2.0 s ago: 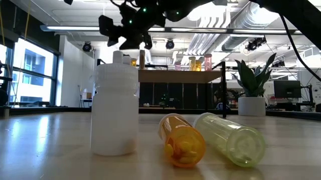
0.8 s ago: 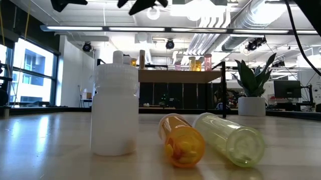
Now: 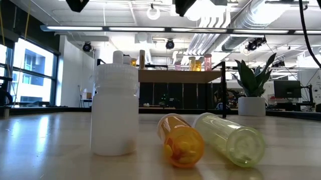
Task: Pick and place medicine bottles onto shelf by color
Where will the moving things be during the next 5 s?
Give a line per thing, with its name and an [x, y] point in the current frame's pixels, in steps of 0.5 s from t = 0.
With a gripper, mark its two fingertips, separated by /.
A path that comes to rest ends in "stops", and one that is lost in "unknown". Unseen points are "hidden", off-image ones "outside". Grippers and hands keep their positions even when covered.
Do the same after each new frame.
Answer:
pale yellow translucent pill bottle: hidden hidden hidden hidden hidden hidden hidden hidden hidden [248, 67] [206, 51]
robot's right gripper: [178, 16]/[182, 18] [234, 19]/[233, 22] outside/[291, 13] outside outside outside outside outside outside [290, 60]/[276, 66] [200, 38]/[199, 44]

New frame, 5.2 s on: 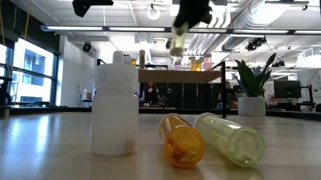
pale yellow translucent pill bottle: [179, 40] [168, 32] [170, 42] [175, 54] [177, 57] [178, 61] [178, 62] stops
robot's left gripper: [114, 3]/outside [114, 12]/[115, 3] [116, 18]/[117, 10] [116, 21]/[118, 14] [116, 21]/[118, 14] [115, 21]/[118, 14] [115, 21]/[118, 14] [116, 21]/[117, 12] [116, 19]/[117, 8] [115, 16]/[115, 3] [118, 9]/outside
robot's right gripper: [178, 30]/[180, 35] [164, 23]/[166, 26] [172, 38]/[173, 39] [174, 51]/[175, 52] [177, 55]/[177, 57] [177, 57]/[178, 59] [176, 58]/[177, 59] [175, 57]/[176, 59] [170, 45]/[172, 47] [169, 26]/[172, 30] [166, 6]/[170, 13]

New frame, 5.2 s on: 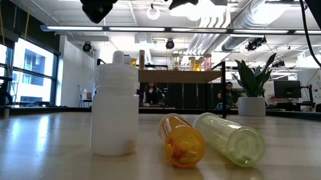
white medicine bottle: [115, 109] [115, 109] [115, 109] [115, 109] [115, 109] [115, 109] [116, 108] [146, 78] [155, 46] [150, 40] [145, 34]
robot's left gripper: [117, 2]/outside [126, 2]/outside [120, 40]/[89, 9] [135, 58]/[99, 28] [140, 78]/[99, 58] [149, 102]/[114, 94] [144, 98]/[125, 93] [165, 75]/[157, 65] [163, 42]/[162, 35] [149, 20]/[151, 16] [142, 21]/[145, 19]
robot's right gripper: [165, 2]/[170, 10] outside/[168, 3] outside outside outside outside outside outside/[173, 2] [172, 5]/[180, 9] [179, 14]/[186, 16] [182, 18]/[189, 19]

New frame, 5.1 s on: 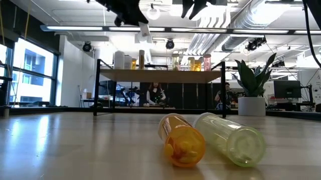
white medicine bottle: [144, 33] [155, 48] [158, 61] [156, 65] stops
robot's left gripper: [144, 24]/[147, 22] [156, 44]/[159, 42] [159, 62]/[162, 60] [155, 65]/[159, 63] [155, 65]/[159, 64] [154, 60]/[160, 59] [144, 35]/[150, 33] [130, 23]/[133, 18] [118, 30]/[120, 21] [109, 23]/[109, 11] [105, 16]/[105, 2]
robot's right gripper: [182, 18]/[189, 20] [183, 20]/[190, 21] [184, 20]/[190, 21] [184, 20]/[190, 21] [184, 20]/[190, 21] [184, 20]/[190, 21] [181, 18]/[188, 20] [180, 26]/[186, 29] [182, 26]/[190, 32] [193, 8]/[208, 20] [220, 9]/[244, 29]

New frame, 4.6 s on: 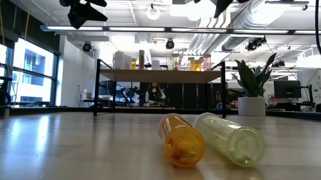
yellow-green translucent pill bottle: [229, 139] [229, 139] [229, 139] [229, 139] [229, 139] [225, 131] [218, 116] [211, 101] [159, 44] [113, 8] hidden
robot's left gripper: [108, 20]/[107, 7] [105, 16]/[104, 1] [104, 15]/[104, 0] [104, 15]/[103, 1] [104, 15]/[103, 1] [104, 15]/[103, 1] [104, 15]/[103, 1] [97, 20]/[94, 5] [89, 17]/outside [92, 12]/outside [106, 3]/outside
robot's right gripper: [199, 6]/[216, 19] [219, 7]/[246, 31] outside outside/[218, 25] [198, 89]/[235, 106] [225, 144]/[262, 149] [252, 148]/[270, 149] [221, 127]/[236, 130] [153, 49]/[164, 56] [104, 2]/[111, 11] outside

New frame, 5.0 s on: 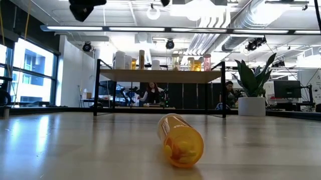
yellow-green translucent pill bottle: hidden hidden hidden hidden hidden hidden [126, 7] [131, 19] [139, 19] [142, 17] [142, 17]
robot's left gripper: [106, 3]/outside outside outside outside outside outside [130, 4]/outside [133, 20]/[134, 17] [142, 23]/[144, 20] [145, 17]/[146, 13] [145, 17]/[146, 13]
robot's right gripper: outside outside outside outside outside outside [140, 6]/[145, 14] outside outside/[138, 8] [139, 6]/[140, 14] [139, 6]/[140, 12]

